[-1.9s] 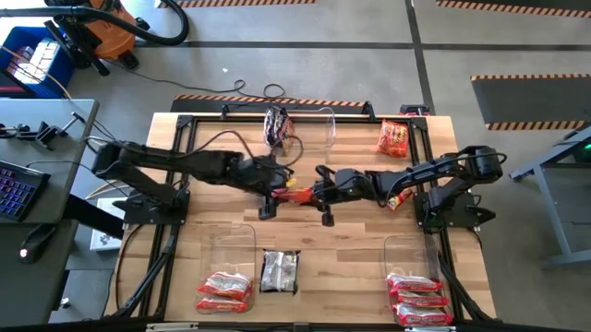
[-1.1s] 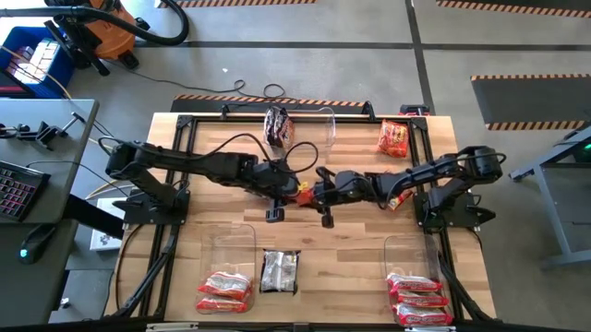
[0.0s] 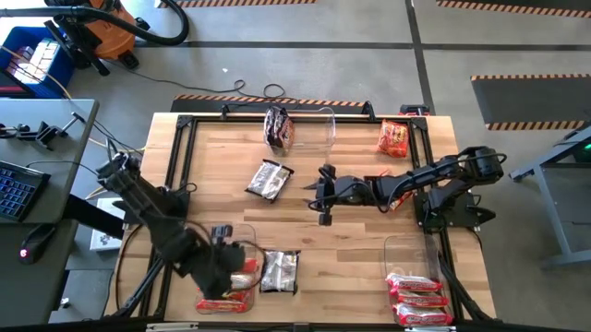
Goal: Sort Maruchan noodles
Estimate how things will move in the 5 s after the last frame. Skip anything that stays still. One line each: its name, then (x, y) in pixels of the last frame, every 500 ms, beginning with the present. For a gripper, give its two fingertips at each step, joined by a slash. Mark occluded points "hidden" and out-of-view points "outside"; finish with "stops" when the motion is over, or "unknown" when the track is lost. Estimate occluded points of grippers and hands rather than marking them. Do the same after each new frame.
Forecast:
red noodle packet: (235, 268) (232, 271) (230, 273) (230, 271) (229, 271) (228, 278) (227, 280) (226, 283) (225, 284) (227, 277) (229, 274)
clear plastic bin: (226, 268) (228, 270) (228, 270) (228, 271) (226, 272) (224, 280) (223, 283) (223, 283) (223, 283) (225, 277) (226, 273)
red noodle packet: (224, 286) (226, 287) (226, 288) (226, 289) (225, 291) (223, 300) (223, 303) (222, 304) (222, 305) (223, 299) (224, 295)
red noodle packet: (222, 303) (223, 305) (223, 305) (222, 307) (222, 309) (220, 319) (220, 323) (220, 323) (220, 323) (221, 315) (222, 310)
robot's left gripper: (238, 260)/(237, 266) (231, 266)/(231, 272) (226, 266)/(225, 272) (229, 267)/(228, 273) (229, 265)/(229, 271) (229, 274)/(228, 284) (230, 281)/(229, 289) (229, 284)/(229, 284) (233, 251)/(233, 251) (236, 234)/(236, 234) (238, 226)/(238, 226)

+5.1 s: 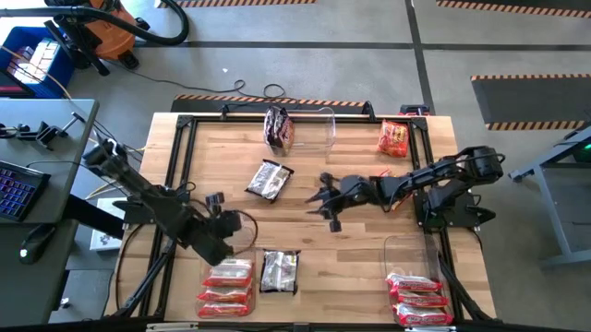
black and silver noodle packet: (270, 180) (270, 180) (270, 180) (275, 178) (279, 178) (281, 178) (281, 178) (285, 176) (294, 173) (300, 172) (300, 175)
robot's left gripper: (239, 221)/(239, 221) (251, 198)/(251, 198) (247, 188)/(248, 194) (255, 182)/(256, 193) (265, 188)/(265, 189) (281, 184)/(281, 184) (267, 194)/(268, 199) (272, 192)/(276, 201) (284, 189)/(284, 189) (298, 181)/(298, 181) (301, 182)/(301, 182)
robot's right gripper: (306, 211)/(305, 203) (310, 198)/(310, 197) (311, 181)/(311, 181) (311, 170)/(311, 170) (311, 175)/(312, 172) (307, 190)/(309, 173) (307, 189)/(310, 172) (307, 188)/(310, 171) (308, 189)/(311, 173) (312, 187)/(315, 171) (307, 182)/(308, 171)

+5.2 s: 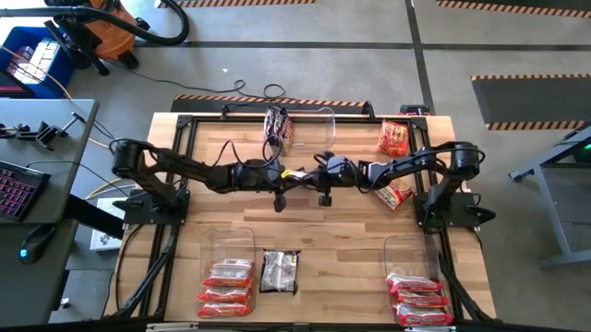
black and silver noodle packet: (300, 176) (300, 179) (299, 182) (299, 181) (296, 162) (292, 132) (296, 127) (295, 126) (293, 127) (297, 131) (308, 136)
robot's left gripper: (301, 184)/(301, 185) (280, 174)/(281, 183) (288, 169)/(290, 185) (291, 176)/(292, 188) (290, 169)/(290, 171) (285, 131)/(286, 131) (290, 124)/(292, 124) (291, 122)/(293, 122) (289, 125)/(290, 125) (289, 128)/(292, 128) (291, 130)/(295, 131)
robot's right gripper: (306, 182)/(306, 177) (302, 183)/(301, 178) (301, 186)/(300, 181) (299, 186)/(298, 180) (303, 172)/(302, 164) (331, 149)/(333, 143) (329, 157)/(329, 155) stops

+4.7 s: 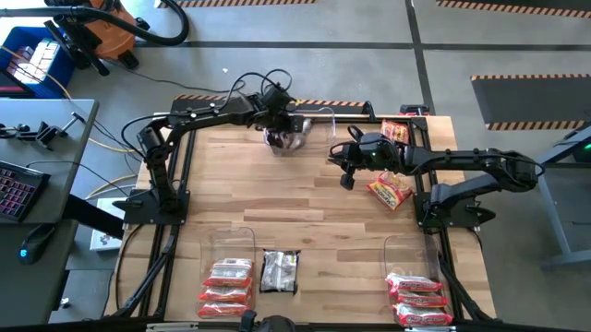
black and silver noodle packet: (299, 133) (311, 137) stops
robot's left gripper: (288, 128)/(294, 129) (299, 134)/(300, 135) (308, 158)/(308, 158) (289, 173)/(289, 174) (279, 169)/(279, 169) (279, 171)/(279, 172) (279, 173)/(279, 173) (280, 176)/(280, 176) (279, 177)/(280, 177) (280, 181)/(280, 181) (280, 183)/(280, 183)
robot's right gripper: (329, 159)/(329, 157) (330, 160)/(330, 158) (331, 162)/(332, 160) (319, 149)/(320, 147) (304, 134)/(312, 127) (308, 134)/(316, 129) (312, 131)/(312, 131) (310, 131)/(310, 131) (308, 138)/(317, 134) (313, 138)/(315, 137) (311, 134)/(311, 134)

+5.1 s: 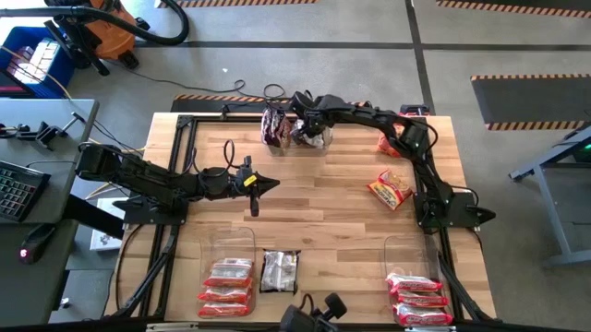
black and silver noodle packet: (311, 134) (315, 143) (318, 153) (316, 159) (314, 164) (311, 169) (301, 174) (298, 175) (299, 175) (298, 176) (294, 181)
robot's left gripper: (280, 183)/(280, 183) (280, 184)/(280, 184) (280, 185)/(280, 186) (280, 187)/(280, 187) (283, 191)/(284, 194) (293, 192)/(294, 197) (292, 193)/(293, 198) (299, 193)/(302, 203) (295, 183)/(296, 193) (295, 187)/(295, 187) (294, 191)/(294, 192)
robot's right gripper: (310, 133)/(310, 133) (306, 127)/(306, 127) (314, 130)/(314, 130) (325, 170)/(325, 170) (330, 175)/(334, 170) (324, 176)/(330, 166) (315, 186)/(315, 186) (312, 196)/(312, 194) (314, 197)/(316, 188) (319, 186)/(323, 184) (309, 184)/(312, 187)

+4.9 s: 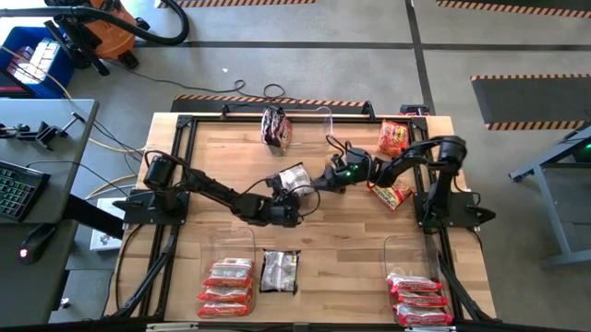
black and silver noodle packet: (295, 181) (291, 182) (289, 181) (286, 180) (282, 179) (274, 172) (266, 164) (263, 154) (276, 126) (290, 122) (289, 125)
robot's left gripper: (295, 191)/(295, 191) (293, 190)/(293, 190) (292, 188)/(292, 188) (287, 185)/(287, 185) (287, 188)/(287, 188) (279, 189)/(279, 189) (266, 185)/(267, 185) (263, 189)/(266, 197) (255, 173)/(256, 178) (246, 143)/(249, 146) (249, 147)/(251, 151)
robot's right gripper: (310, 186)/(314, 189) (309, 185)/(311, 189) (305, 179)/(306, 185) (296, 182)/(296, 187) (289, 181)/(289, 184) (285, 176)/(284, 176) (272, 169)/(272, 168) (269, 162)/(269, 160) (286, 123)/(289, 121) (295, 121)/(298, 119) (296, 128)/(299, 127)

